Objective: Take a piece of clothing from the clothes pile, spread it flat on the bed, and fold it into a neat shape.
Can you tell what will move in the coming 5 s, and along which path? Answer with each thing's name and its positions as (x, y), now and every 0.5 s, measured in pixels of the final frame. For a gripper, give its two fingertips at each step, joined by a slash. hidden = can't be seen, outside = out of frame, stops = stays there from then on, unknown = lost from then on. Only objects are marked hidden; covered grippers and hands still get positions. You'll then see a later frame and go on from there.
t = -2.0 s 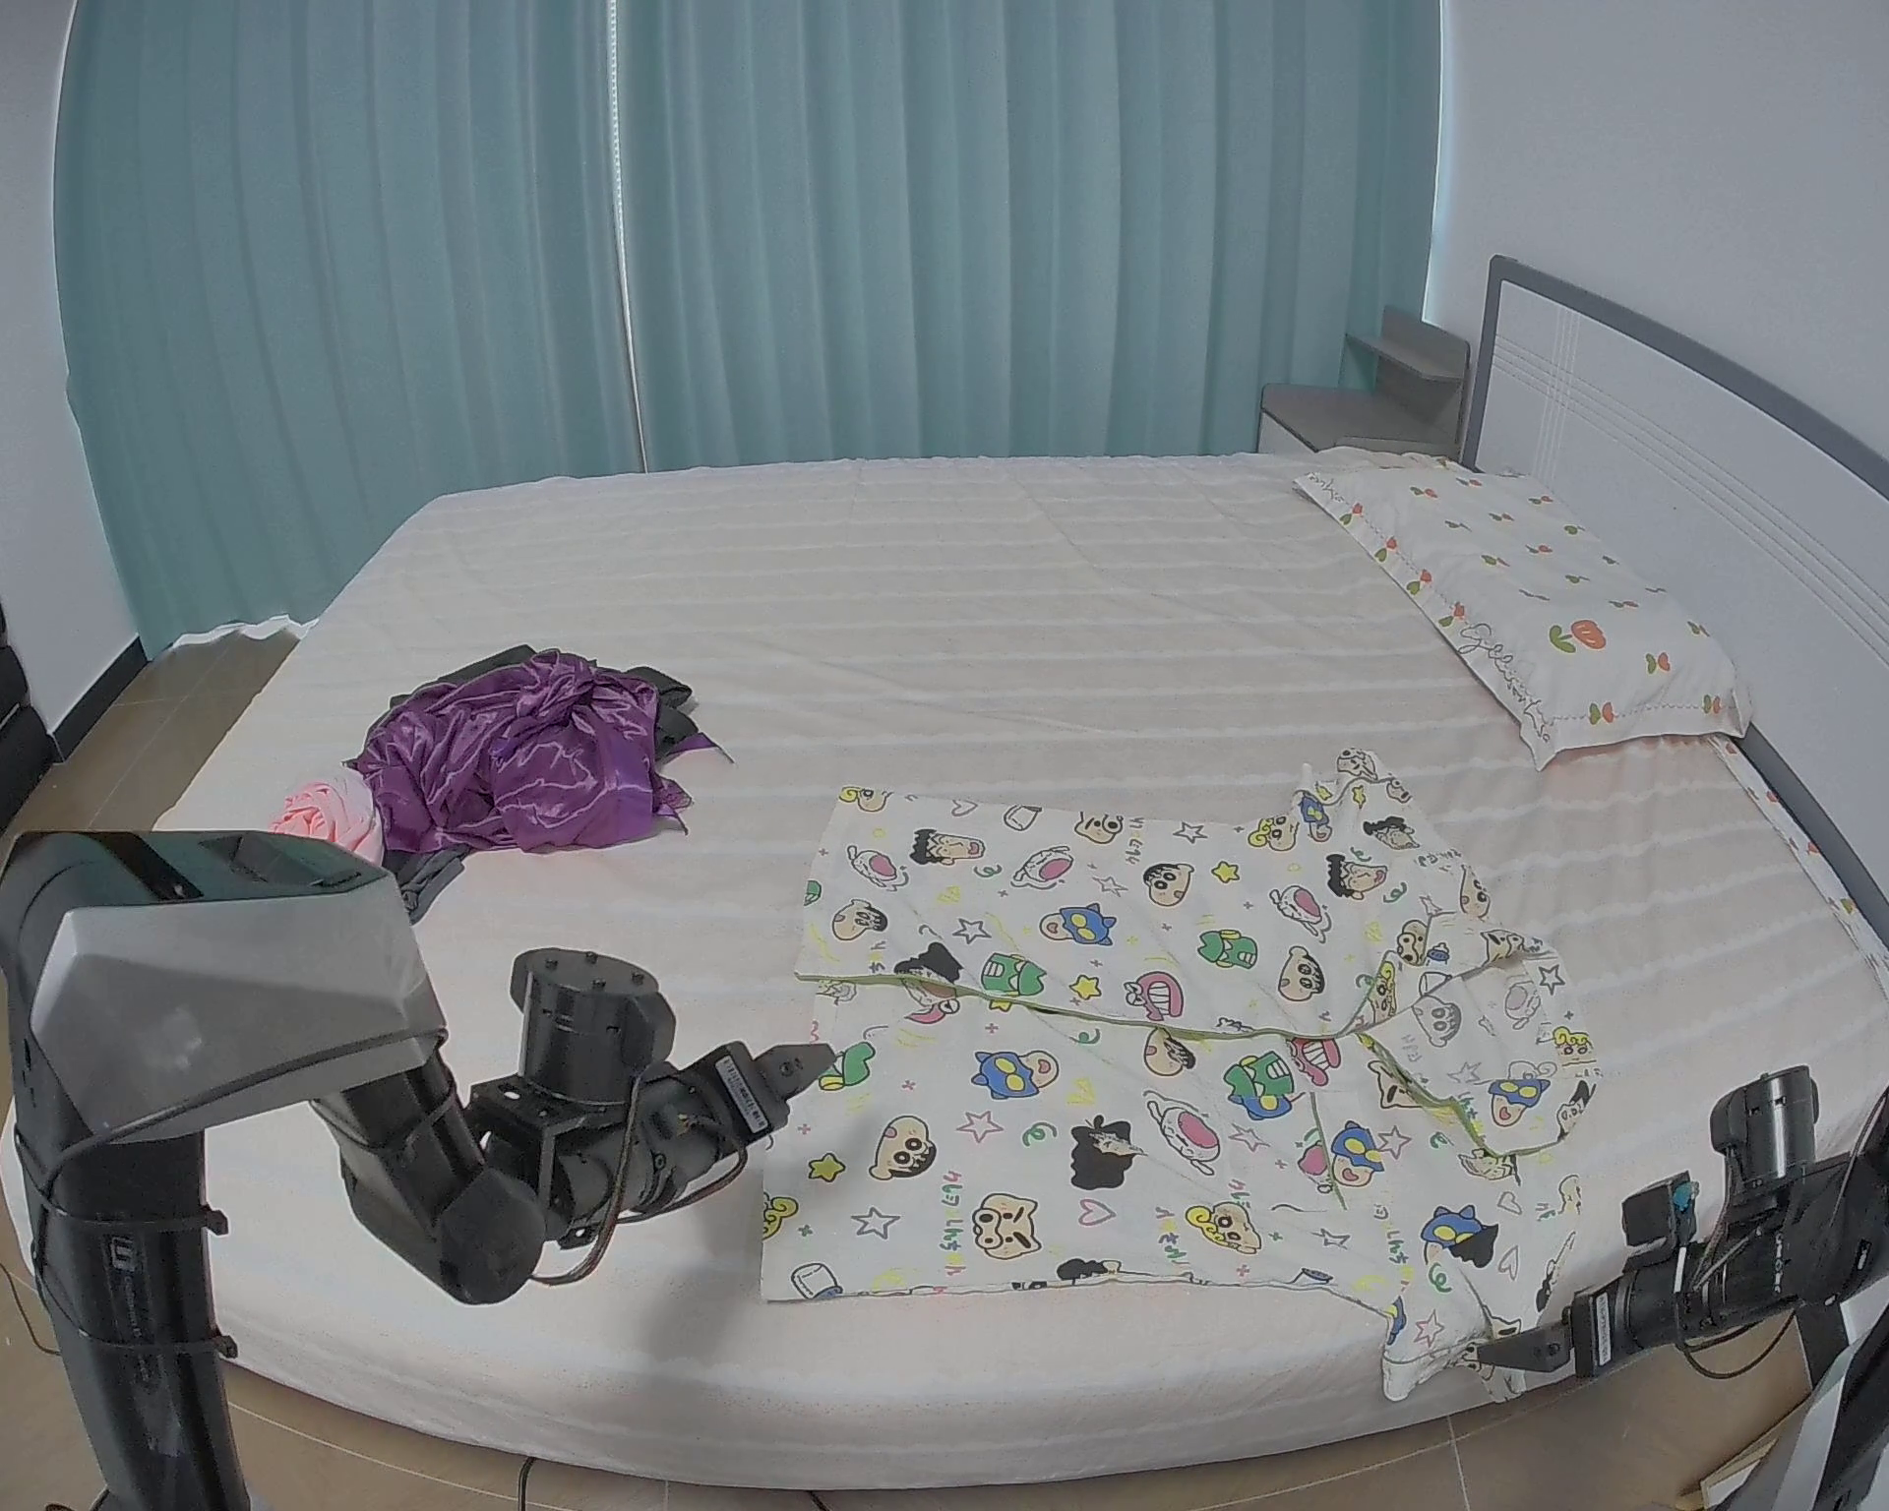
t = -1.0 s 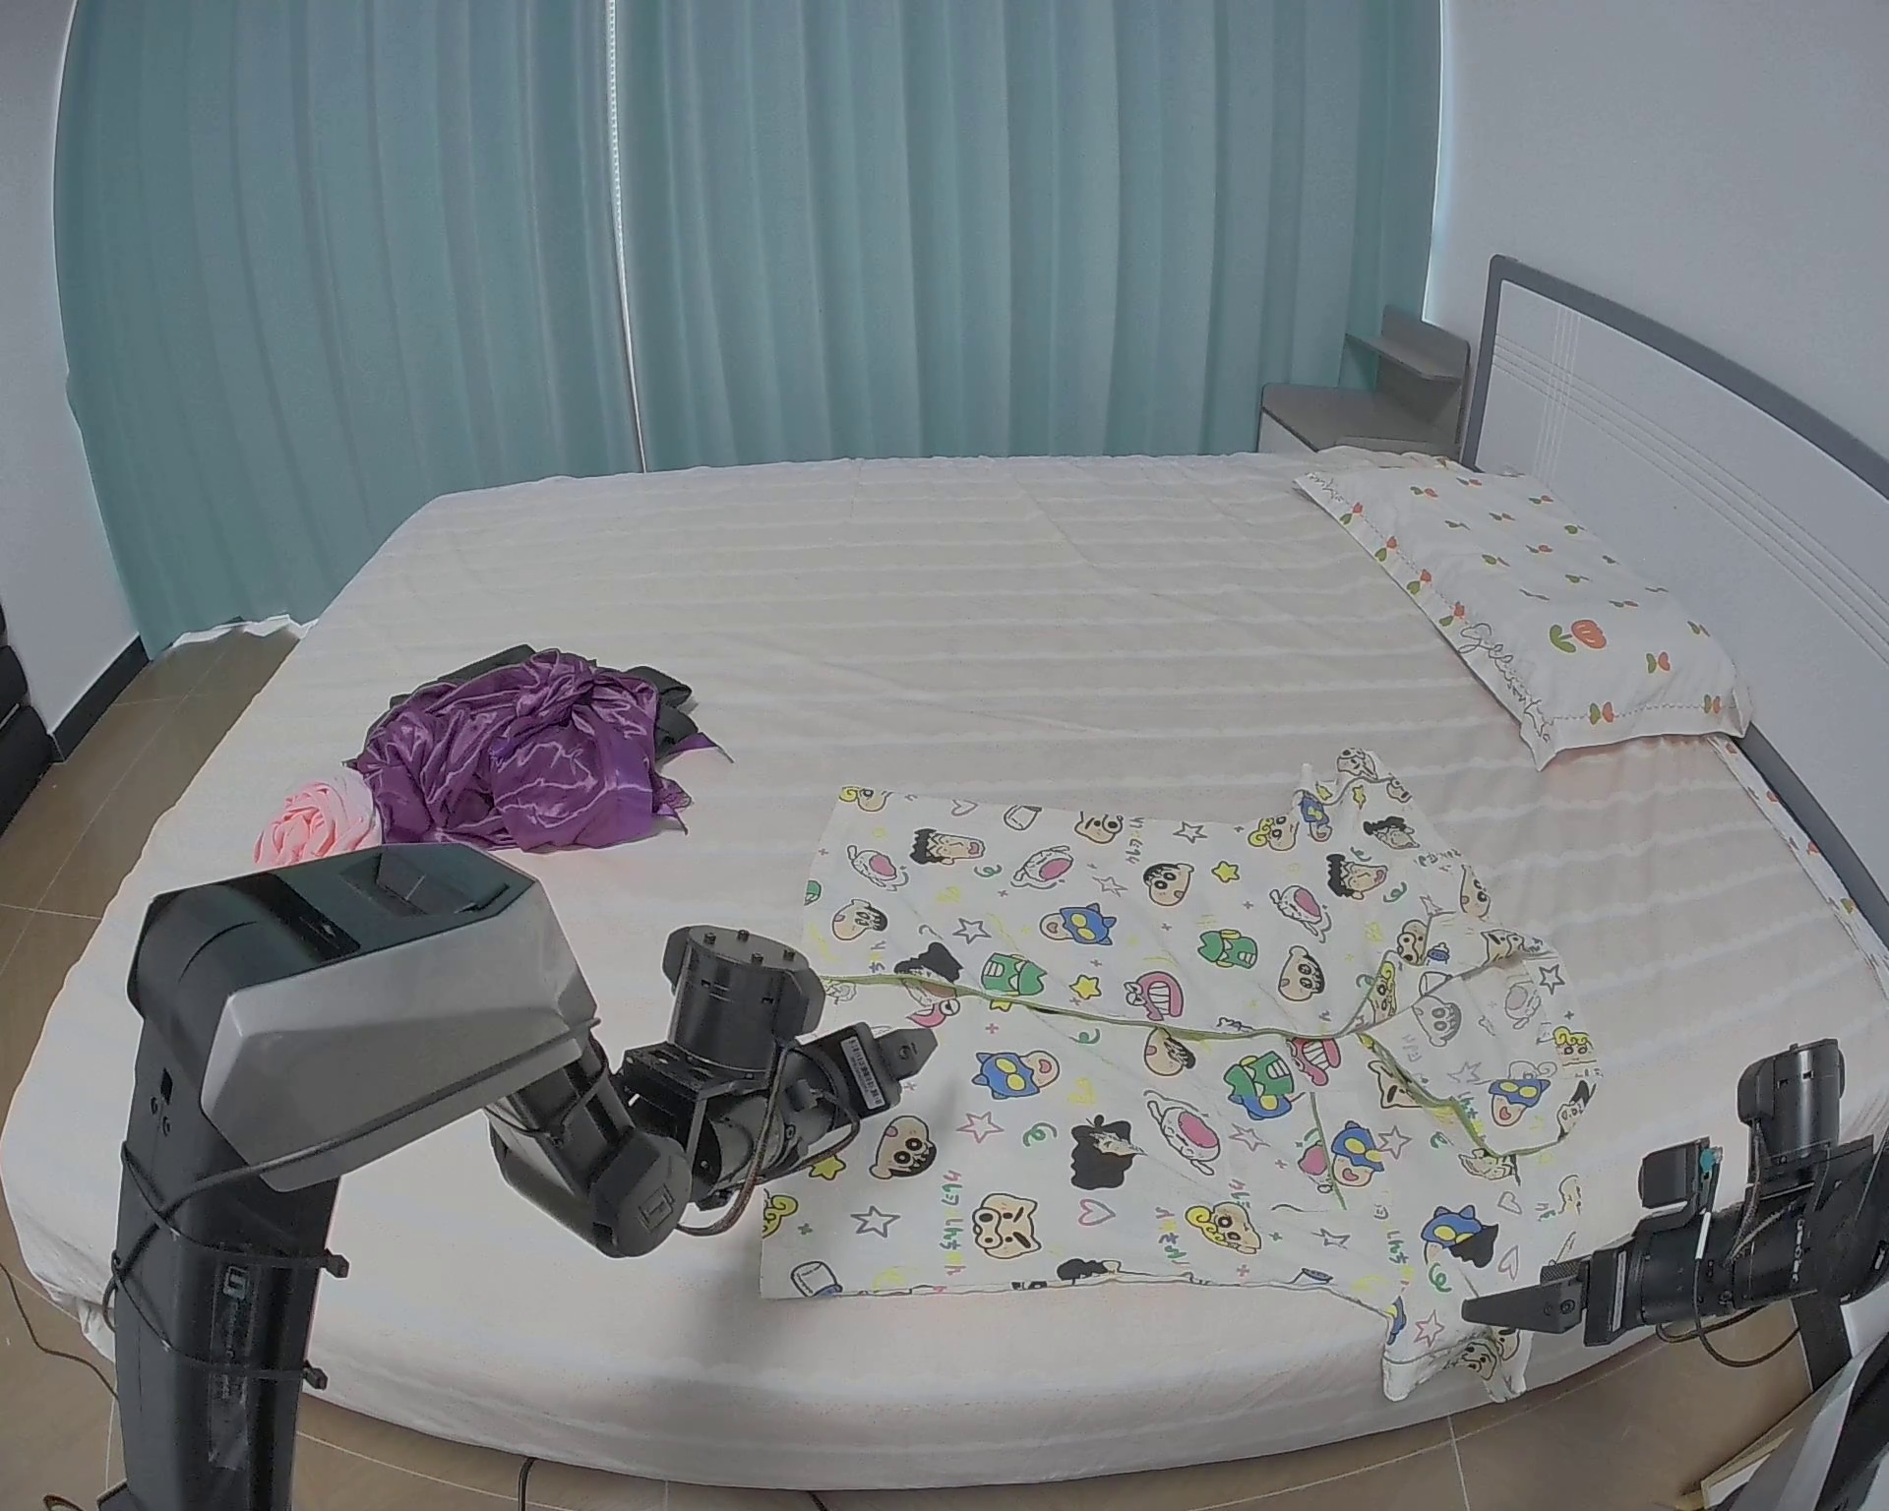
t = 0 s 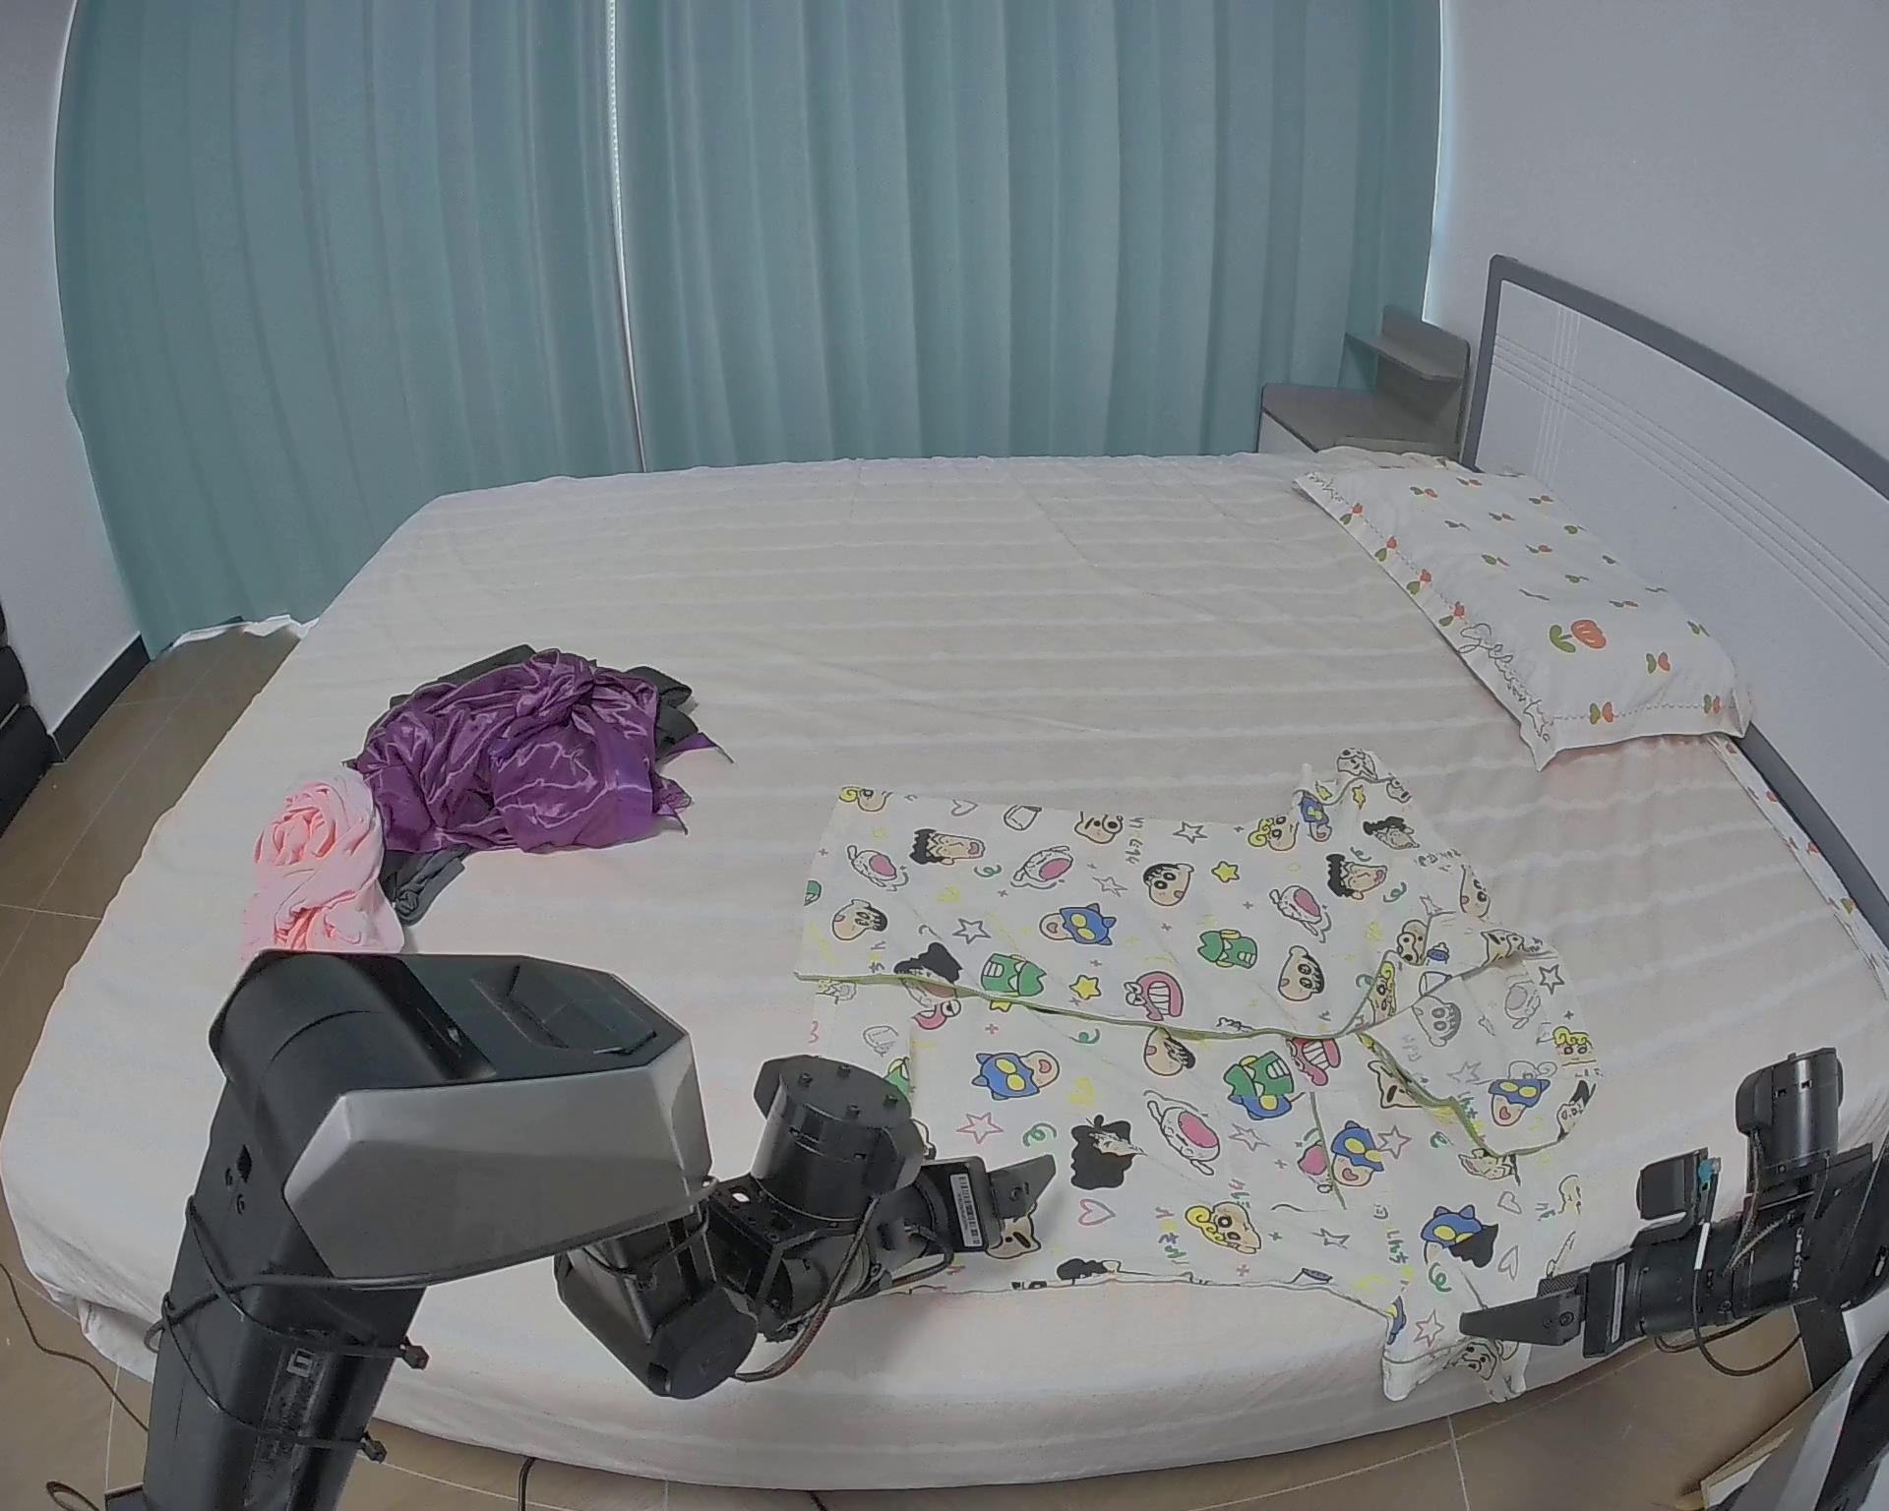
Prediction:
robot's left gripper: (905, 1168)/(1037, 1153) (882, 1132)/(1011, 1098) (833, 1083)/(953, 1030) (825, 1138)/(926, 1065) (844, 1081)/(943, 1005) (779, 998)/(888, 938) (748, 922)/(862, 874) (708, 1012)/(819, 962) (731, 1146)/(846, 1100) (759, 1208)/(885, 1198) (777, 1230)/(885, 1233)

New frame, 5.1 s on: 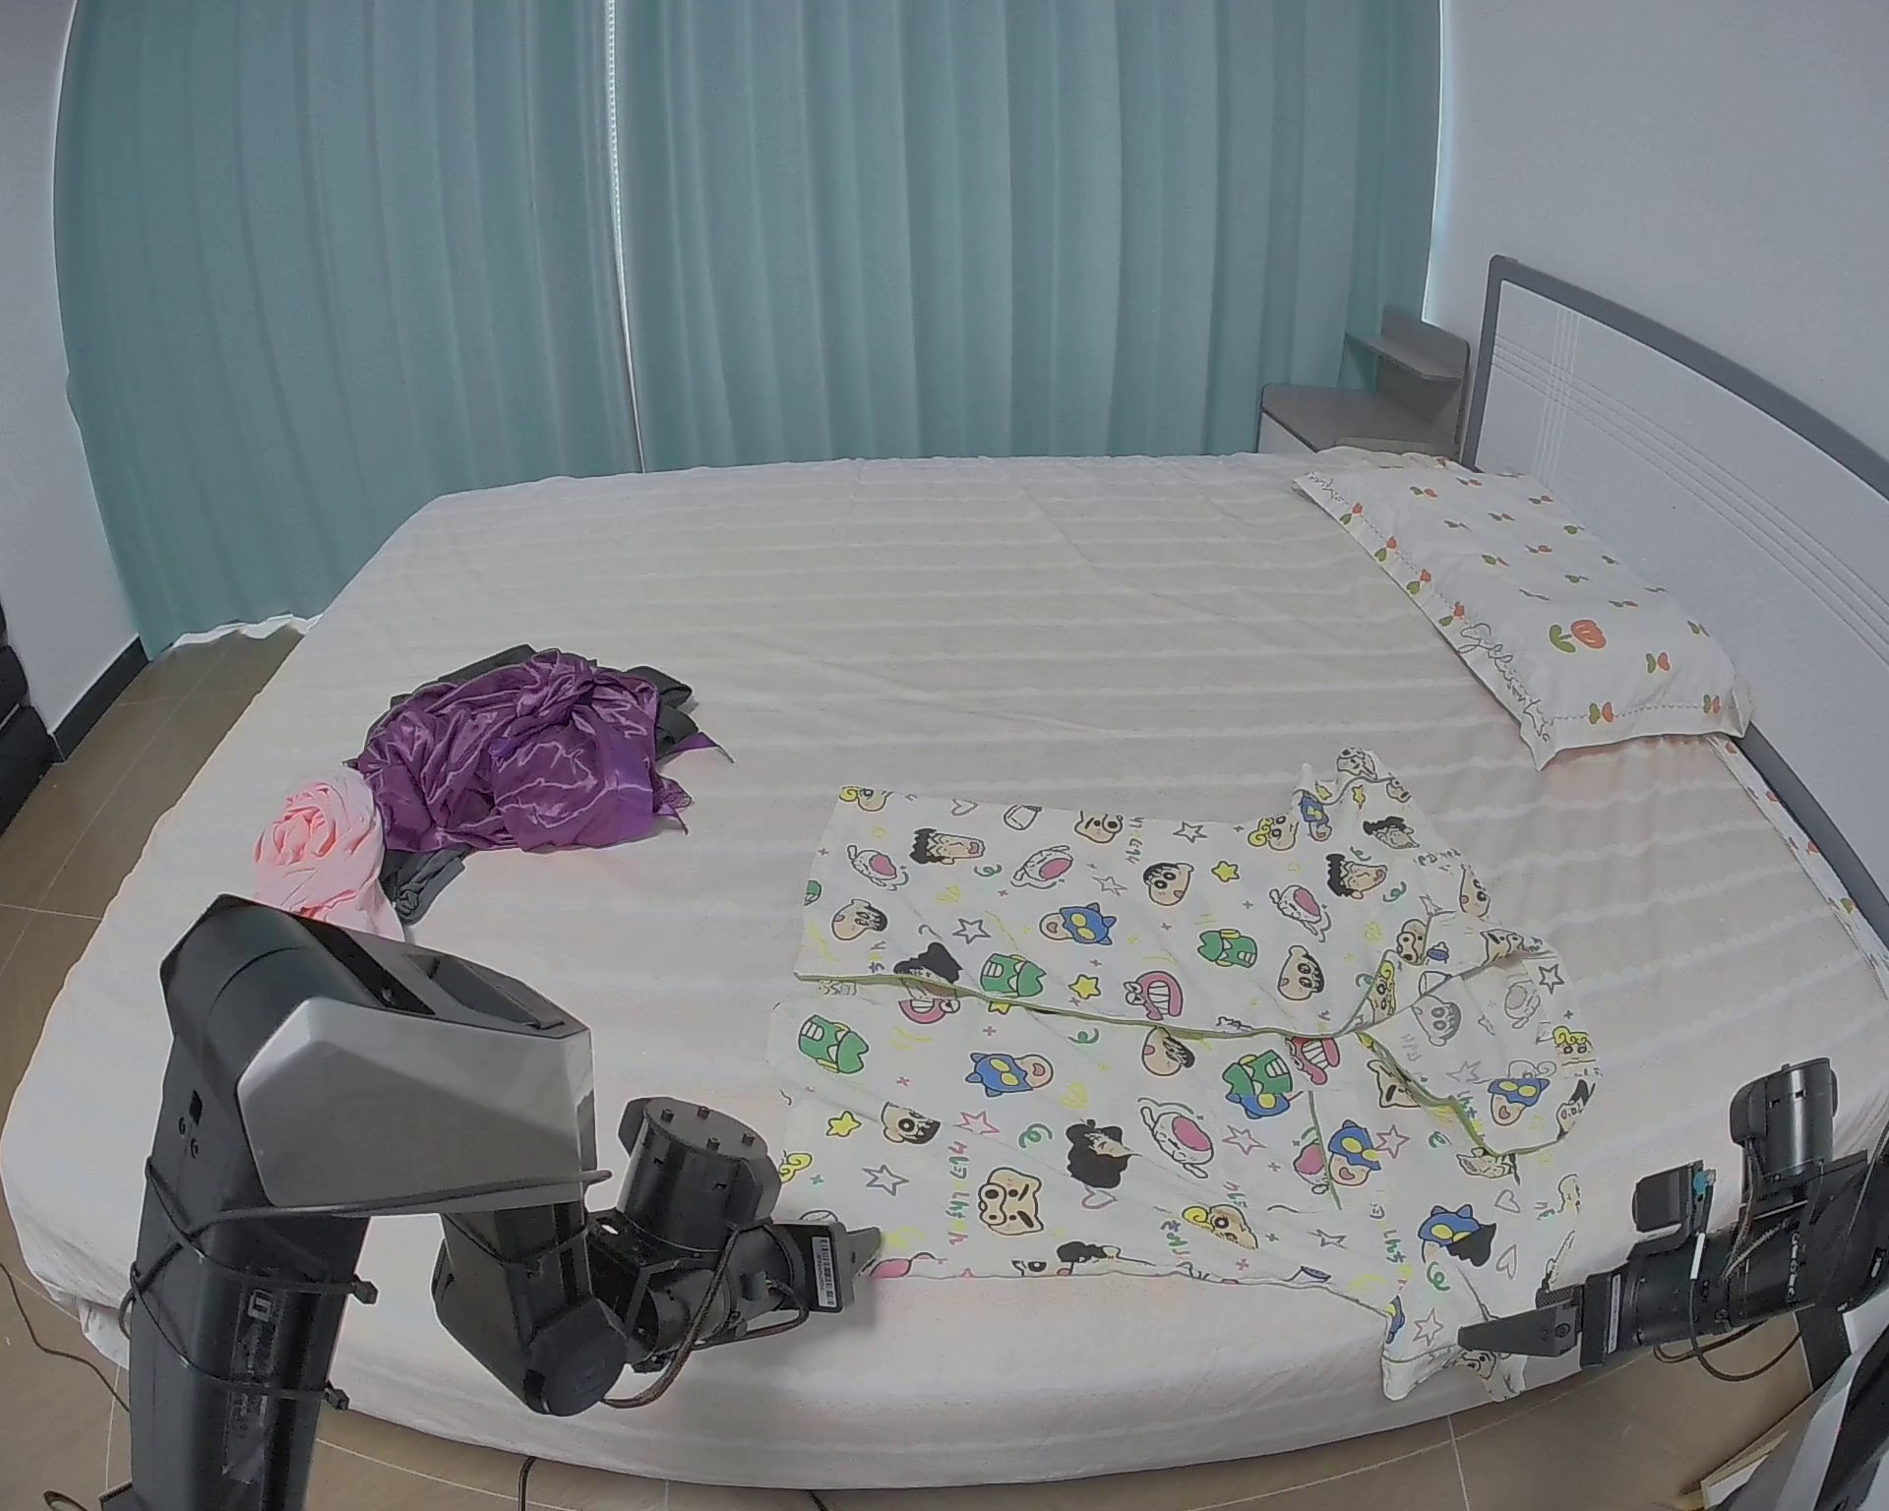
robot's left gripper: (796, 1234)/(855, 1236) (782, 1280)/(788, 1280) (764, 1309)/(770, 1310) (781, 1284)/(788, 1284) (790, 1270)/(797, 1270) (793, 1265)/(800, 1265) (792, 1263)/(799, 1264) (791, 1259)/(798, 1260) (794, 1223)/(800, 1223) (782, 1207)/(789, 1207) (753, 1273)/(760, 1273)
robot's right gripper: (1464, 1333)/(1541, 1301) (1464, 1336)/(1542, 1304) (1468, 1374)/(1557, 1326) (1472, 1383)/(1568, 1316) (1443, 1367)/(1545, 1296) (1429, 1380)/(1535, 1316) (1490, 1364)/(1495, 1361) (1507, 1334)/(1512, 1331) (1505, 1296)/(1509, 1294) (1530, 1242)/(1534, 1240) (1536, 1282)/(1539, 1280)

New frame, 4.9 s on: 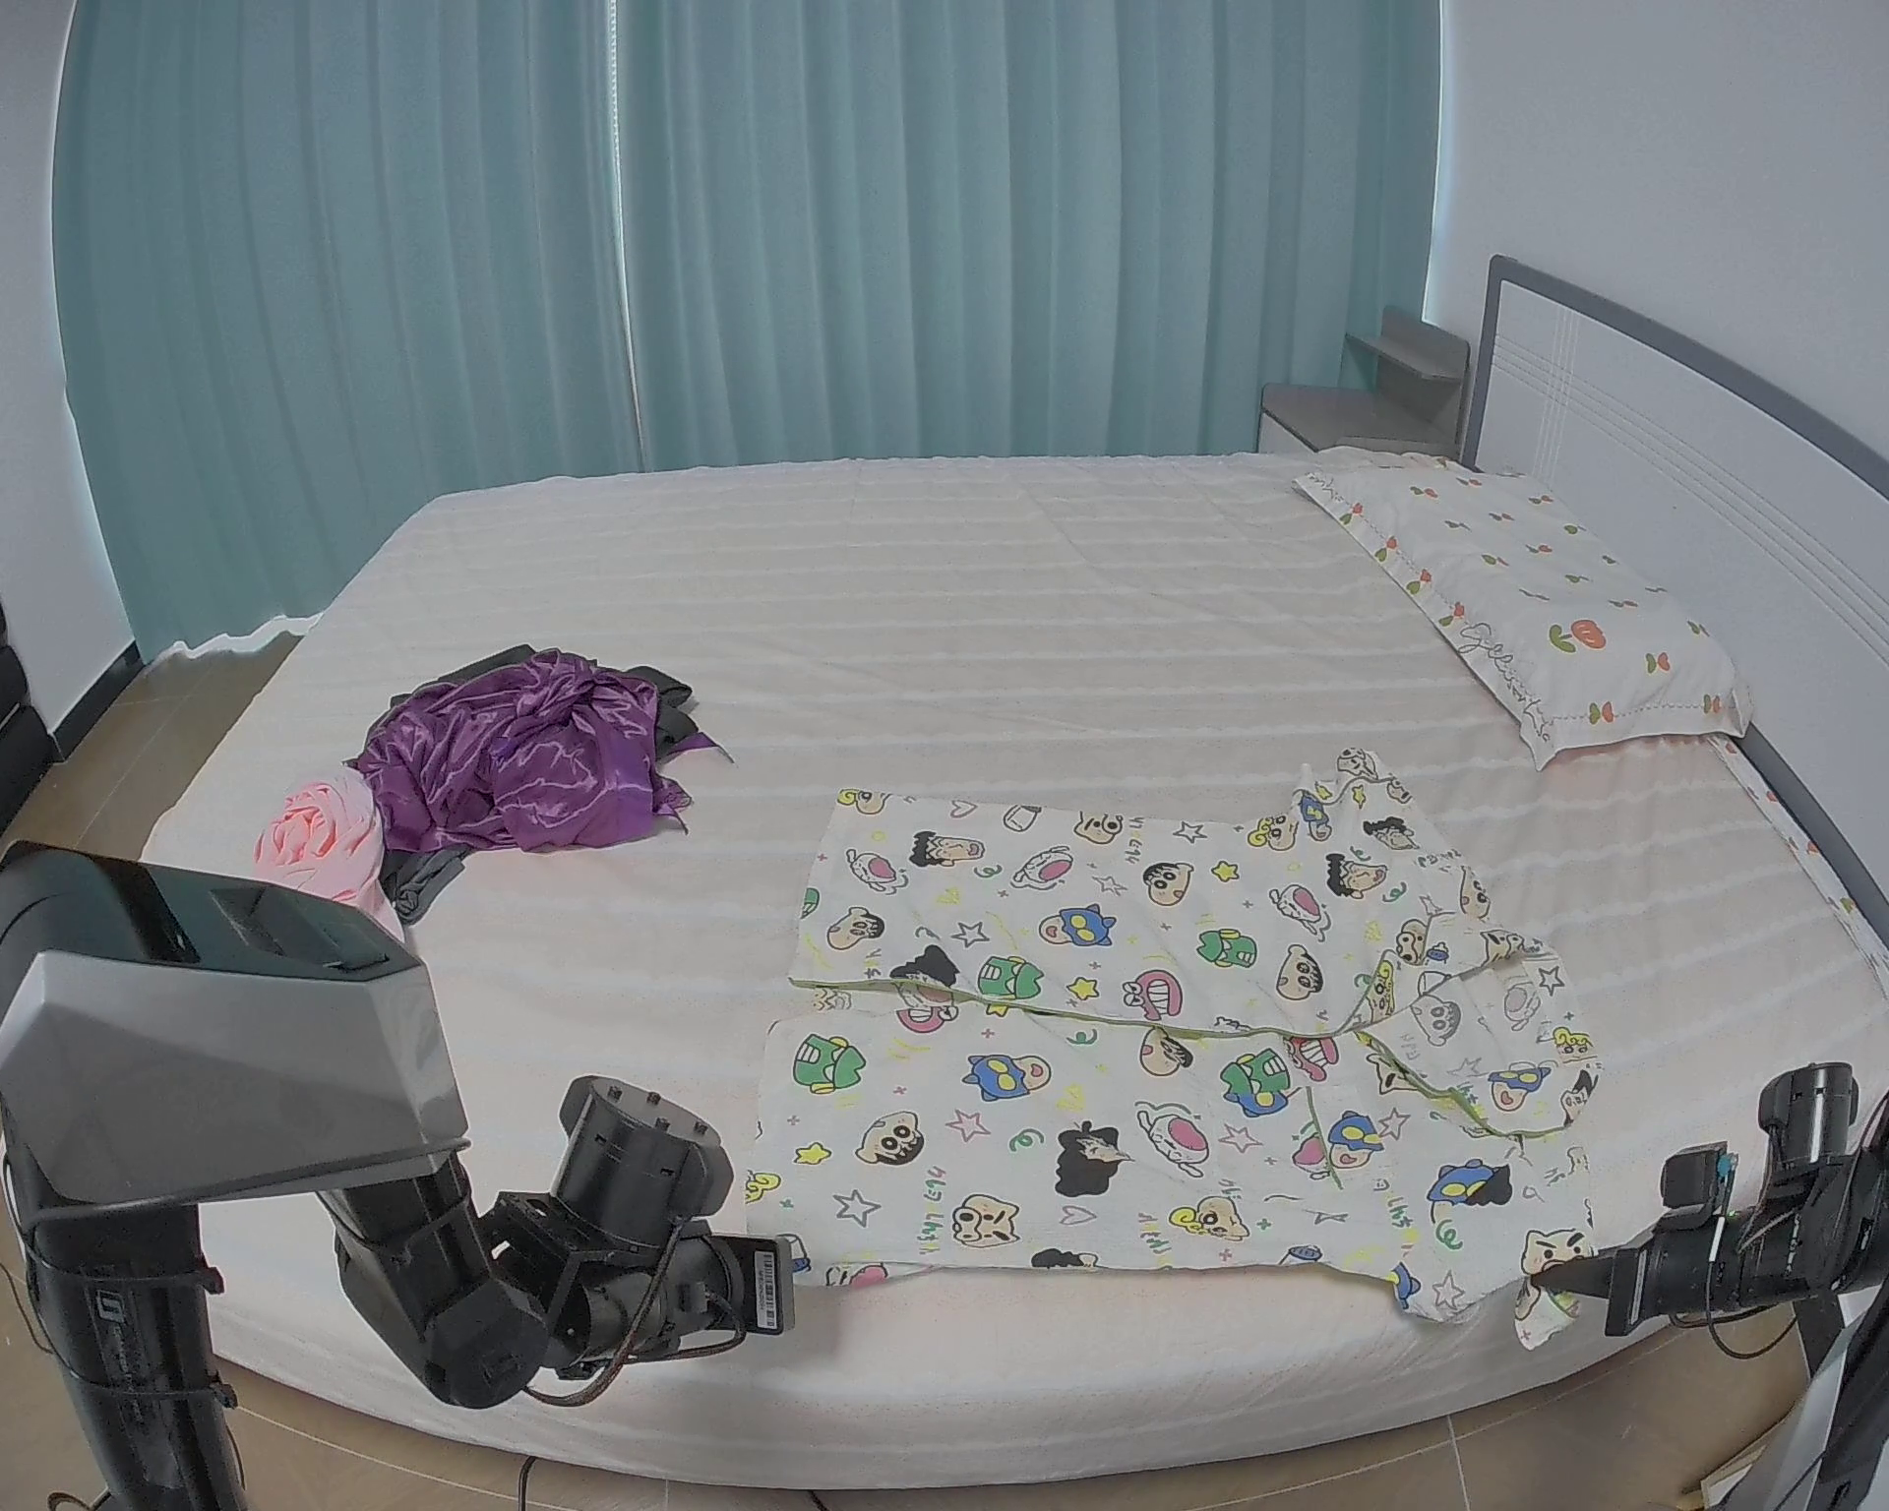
white cartoon-print pajama shirt: (1178, 1048) (1178, 1056) (1178, 1058) (1178, 1059) (1178, 1060) (1178, 1060) (1181, 1056) (1200, 1036) (1199, 1029) (1176, 1055) (1166, 1089)
robot's left gripper: (755, 1263)/(762, 1264) (744, 1297)/(751, 1297) (760, 1278)/(772, 1280) (732, 1246)/(865, 1263) (775, 1260)/(869, 1274) (802, 1263)/(808, 1263) (810, 1228)/(816, 1227) (842, 1098)/(848, 1096) (800, 1120)/(807, 1117) (762, 1192)/(769, 1189) (749, 1262)/(756, 1260)
robot's right gripper: (1536, 1276)/(1539, 1274) (1534, 1321)/(1538, 1319) (1540, 1327)/(1543, 1324) (1540, 1328)/(1543, 1326) (1535, 1333)/(1539, 1331) (1538, 1333)/(1542, 1330) (1539, 1309)/(1542, 1307) (1538, 1202)/(1540, 1201) (1561, 1213)/(1564, 1212) (1580, 1266)/(1583, 1265) (1583, 1335)/(1586, 1333)

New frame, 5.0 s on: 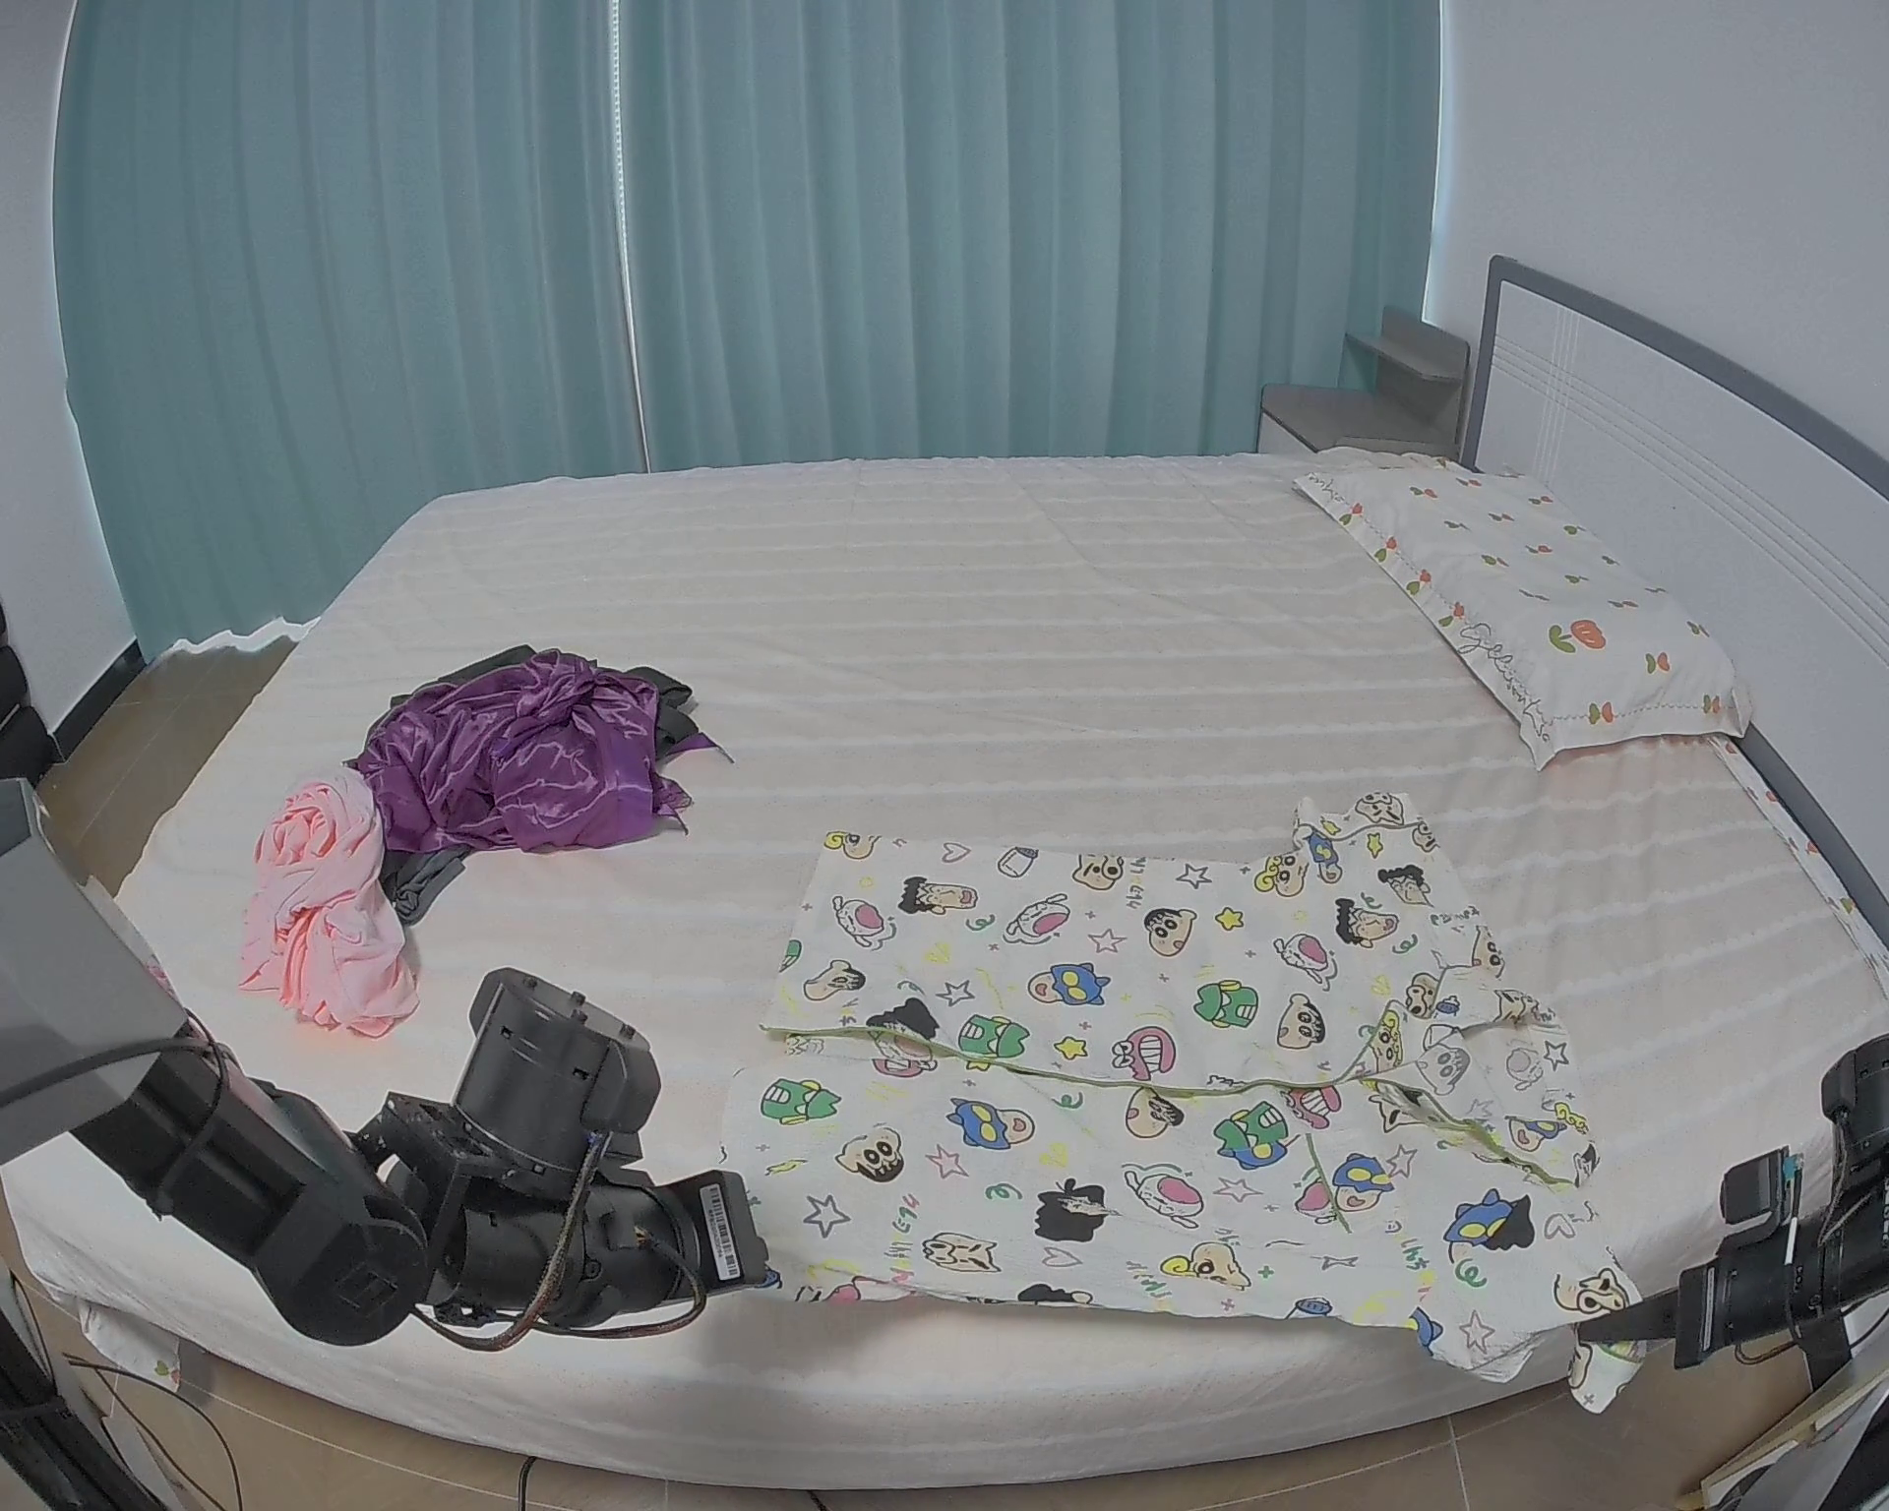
white cartoon-print pajama shirt: (1166, 1089) (1166, 1104) (1178, 1086) (1176, 1066) (1174, 1051) (1171, 1046) stops
robot's left gripper: (749, 1262)/(756, 1260) (754, 1273)/(761, 1271) (777, 1211)/(785, 1208) (785, 1149)/(791, 1146) (817, 1093)/(823, 1089) (806, 1078)/(811, 1073) (774, 1054)/(779, 1049) (788, 1046)/(793, 1041) (794, 1042)/(799, 1038) (753, 1055)/(848, 959) (740, 1072)/(837, 977)
robot's right gripper: (1583, 1335)/(1586, 1333) (1587, 1322)/(1590, 1321) (1604, 1247)/(1608, 1246) (1585, 1167)/(1588, 1167) (1569, 1116)/(1572, 1117) (1578, 1125)/(1582, 1126) (1574, 1118)/(1577, 1118) (1552, 1059)/(1555, 1060) (1521, 1060)/(1525, 1061) (1489, 1034)/(1567, 1069) (1531, 1025)/(1605, 1064)

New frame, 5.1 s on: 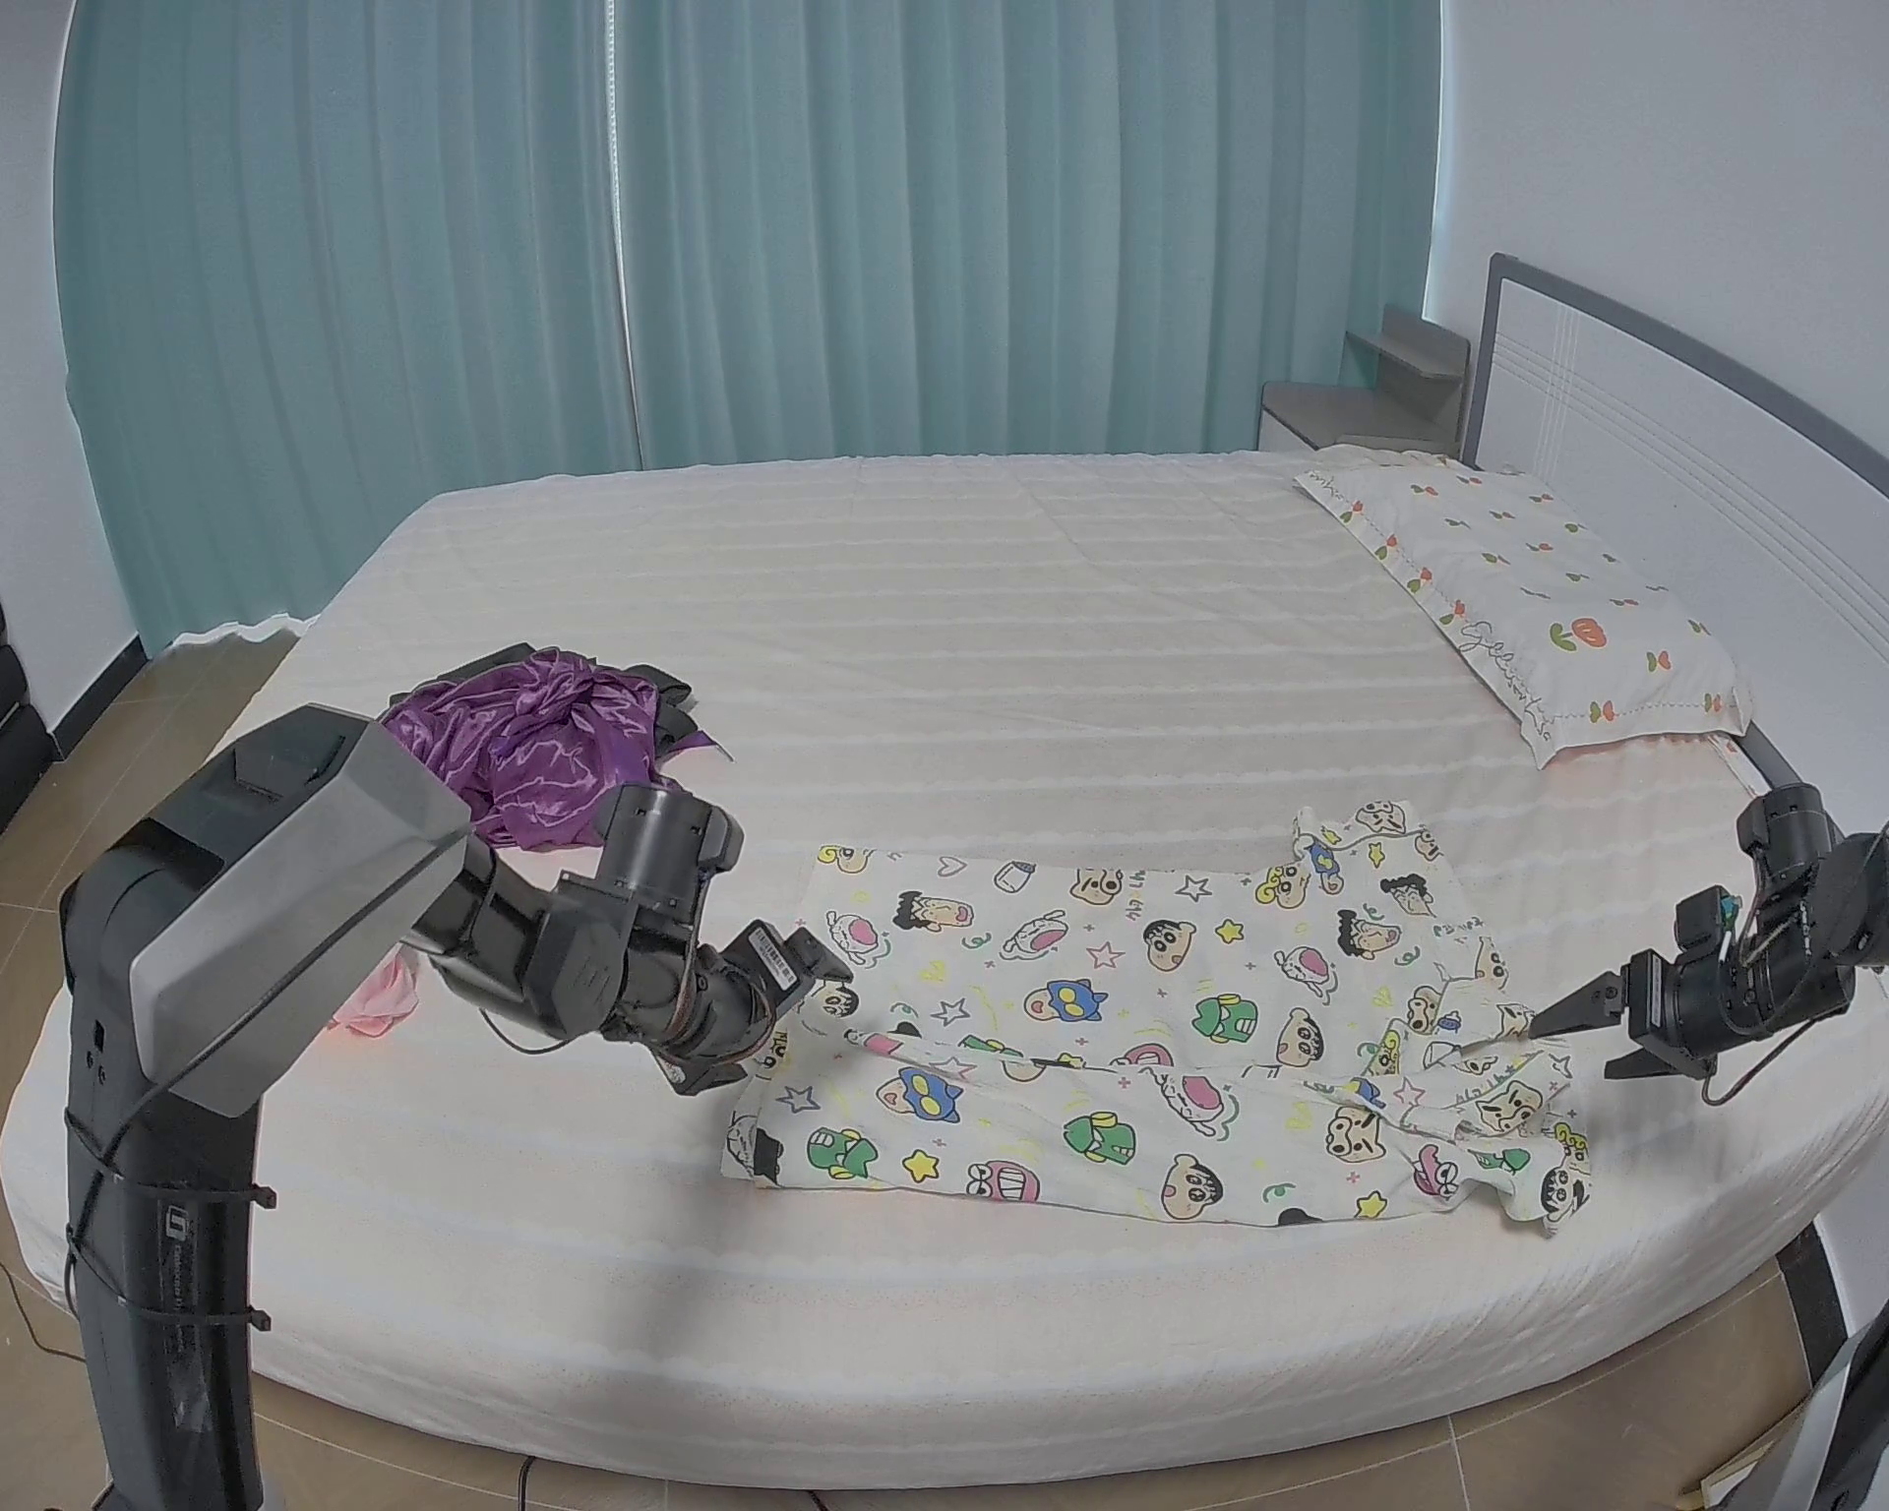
robot's left gripper: (742, 1067)/(843, 983) (724, 1098)/(841, 1100) (738, 1130)/(829, 1133) (762, 1154)/(768, 1154) (744, 1202)/(750, 1202) (684, 1221)/(796, 1214) (672, 1230)/(754, 1144) (670, 1216)/(744, 1123) stops
robot's right gripper: (1537, 1038)/(1610, 1076) (1550, 1186)/(1617, 1204) (1548, 1215)/(1615, 1224) (1543, 1226)/(1610, 1234) (1538, 1233)/(1606, 1242) (1535, 1227)/(1603, 1241) (1506, 1073)/(1578, 1138) (1428, 1053)/(1506, 1130) (1414, 1080)/(1494, 1155) (1462, 1094)/(1477, 1110) (1492, 1090)/(1497, 1094)

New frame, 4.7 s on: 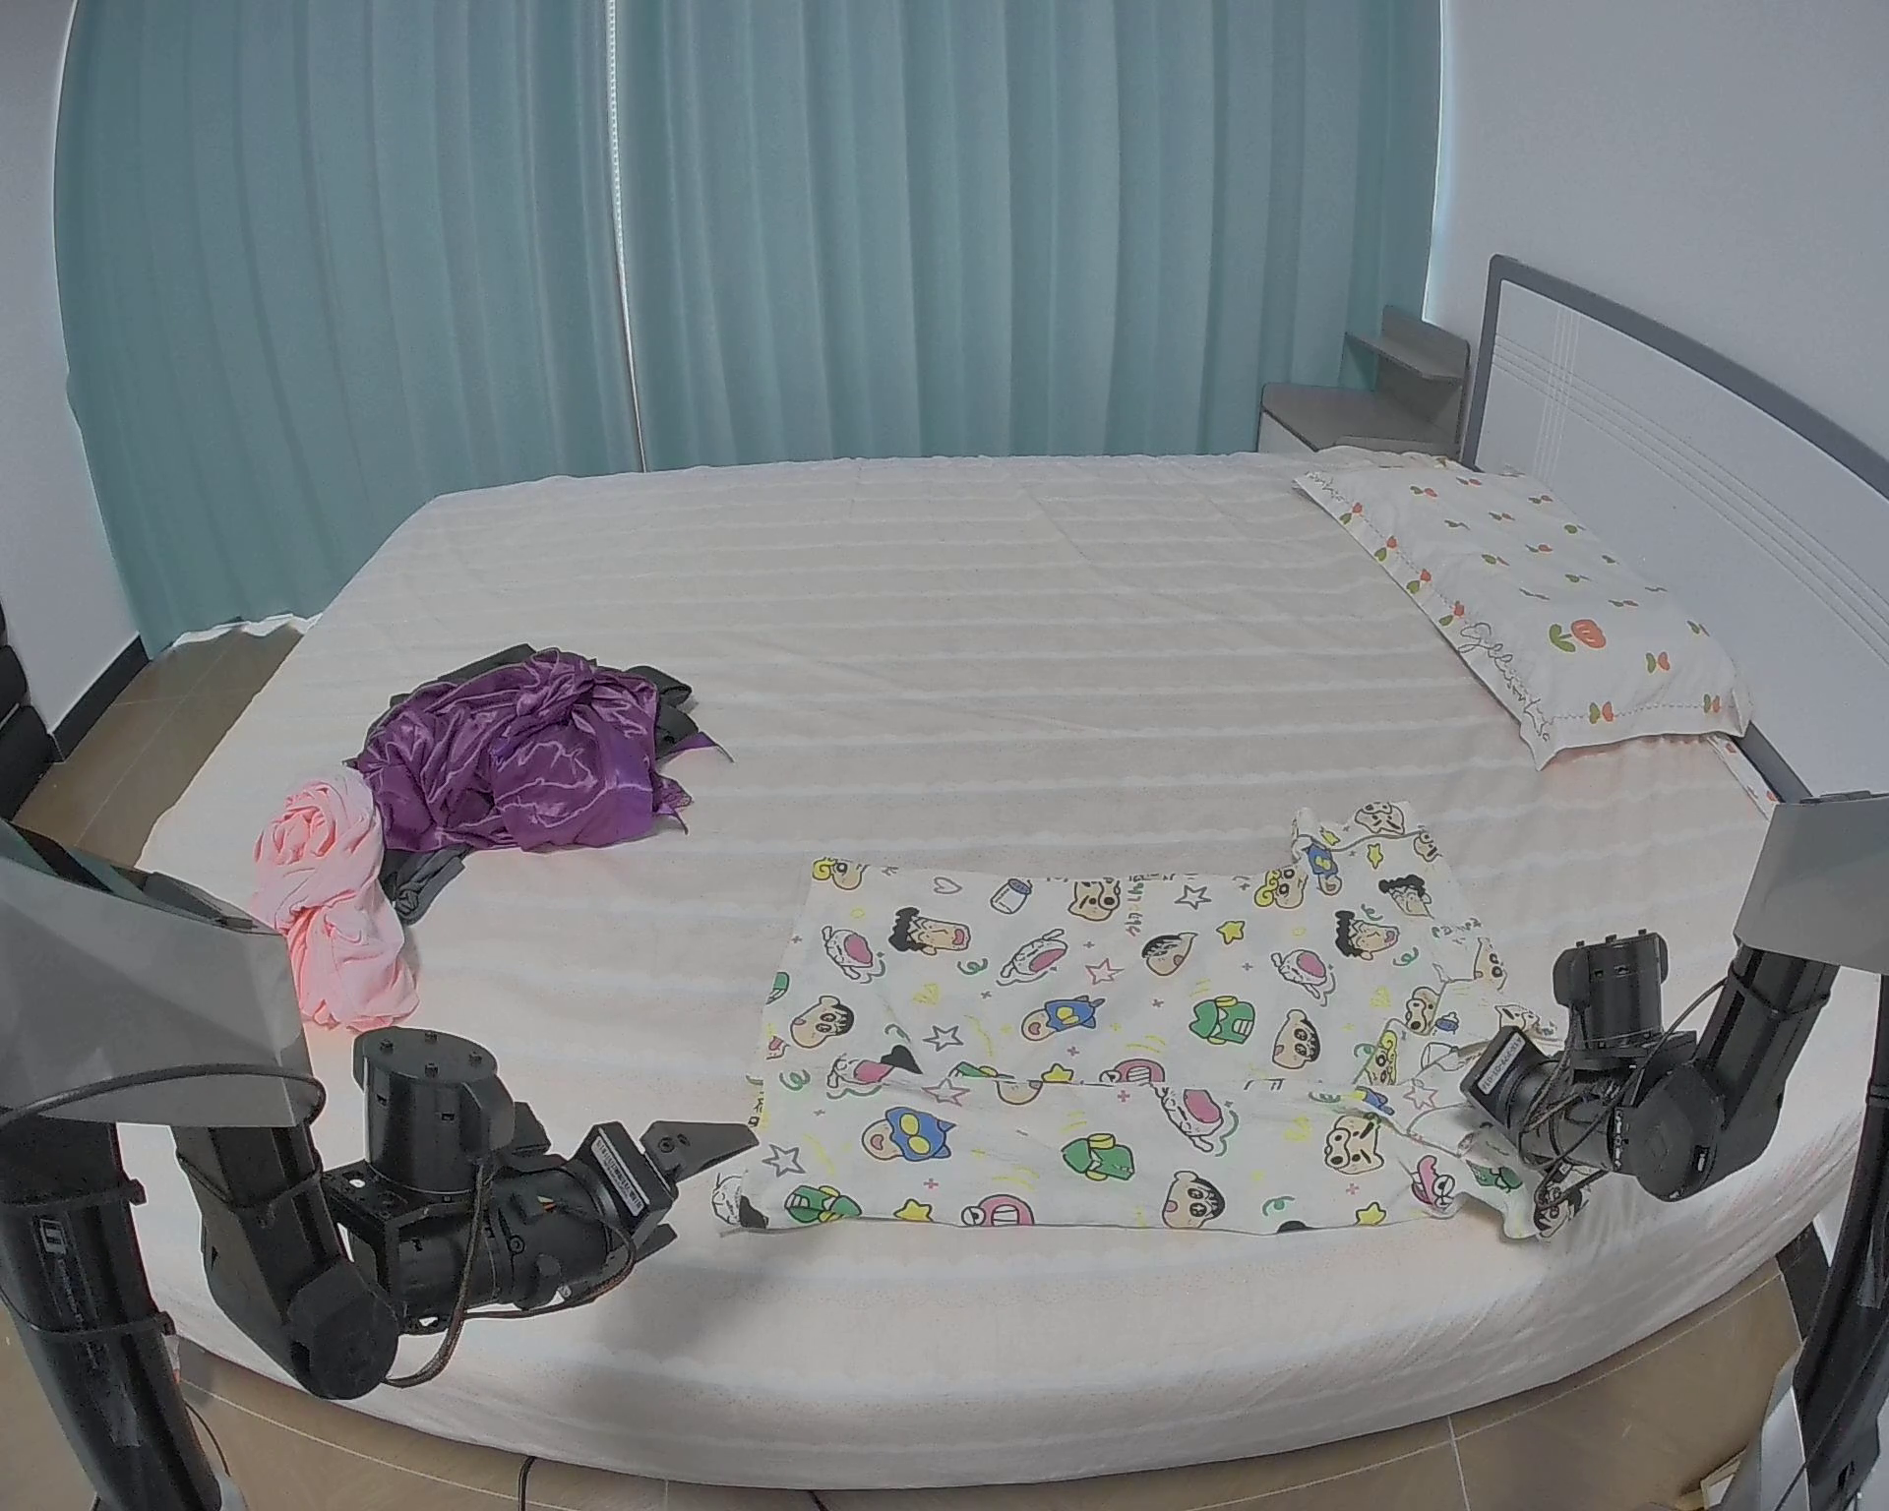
robot's right gripper: (1481, 1091)/(1485, 1095) (1494, 1089)/(1498, 1093) (1473, 1079)/(1479, 1083) (1403, 1145)/(1528, 1190) (1460, 1152)/(1573, 1185) (1490, 1192)/(1566, 1180) (1476, 1164)/(1540, 1156) (1487, 1162)/(1518, 1159) (1509, 1191)/(1512, 1191) (1515, 1240)/(1519, 1240) (1496, 1221)/(1575, 1213)

